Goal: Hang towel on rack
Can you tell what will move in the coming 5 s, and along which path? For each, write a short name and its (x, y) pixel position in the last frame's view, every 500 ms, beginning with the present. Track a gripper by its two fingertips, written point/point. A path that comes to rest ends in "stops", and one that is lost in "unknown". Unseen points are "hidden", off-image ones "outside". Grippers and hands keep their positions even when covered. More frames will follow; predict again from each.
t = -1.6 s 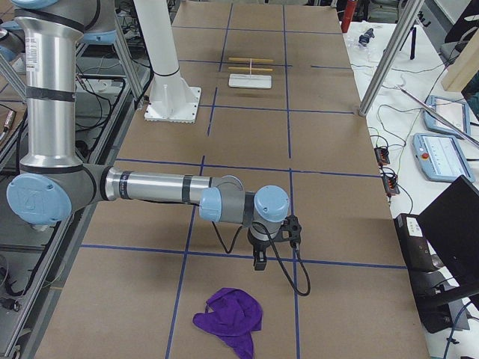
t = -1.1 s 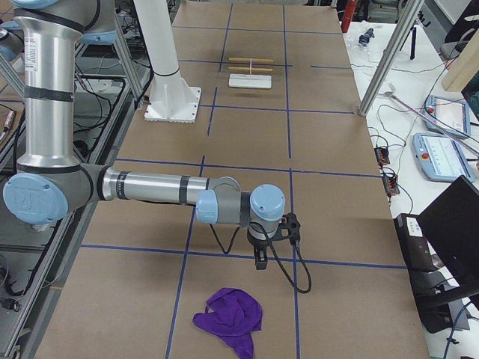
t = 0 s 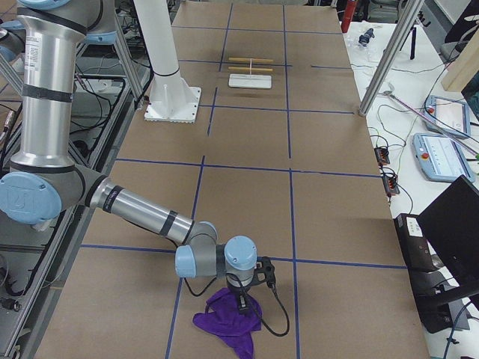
purple towel: (232, 318) (232, 319) (237, 297) (251, 234) (267, 166) (262, 125) (255, 91) (252, 76) (250, 74) (250, 74) (252, 84)
robot's left gripper: outside outside outside outside (274, 11)/(275, 12) (273, 32)/(275, 31) (264, 52)/(264, 49) (256, 61)/(257, 59) (254, 67)/(255, 65) stops
robot's right gripper: (237, 281)/(242, 306) (222, 296)/(225, 313) (233, 289)/(233, 291) (247, 235)/(248, 237) (259, 150)/(259, 152) (254, 82)/(253, 84) (245, 65)/(245, 66) (244, 60)/(244, 62) (243, 59)/(242, 61) (242, 59)/(242, 60) (243, 57)/(241, 67)

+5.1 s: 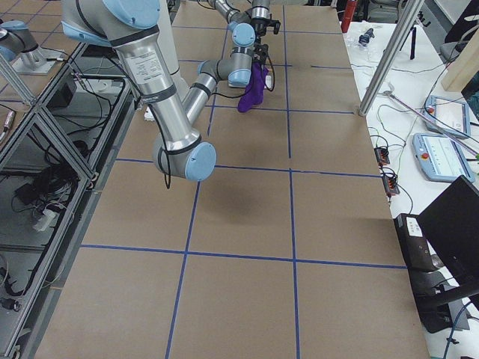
purple towel: (253, 86) (255, 70) (256, 55) (253, 62) (250, 68) stops
robot's left gripper: (253, 65)/(253, 65) (247, 52)/(247, 52) (254, 37)/(254, 37) (256, 37)/(256, 36) (260, 35)/(257, 32) (273, 30)/(271, 30) (285, 9)/(279, 16) outside outside/(265, 0) stops
robot's right gripper: (243, 58)/(240, 70) (246, 70)/(241, 89) (249, 79)/(244, 98) (251, 86)/(245, 105) (257, 105)/(249, 123) (258, 151)/(253, 172) (256, 203)/(256, 226) (254, 221)/(259, 246) stops

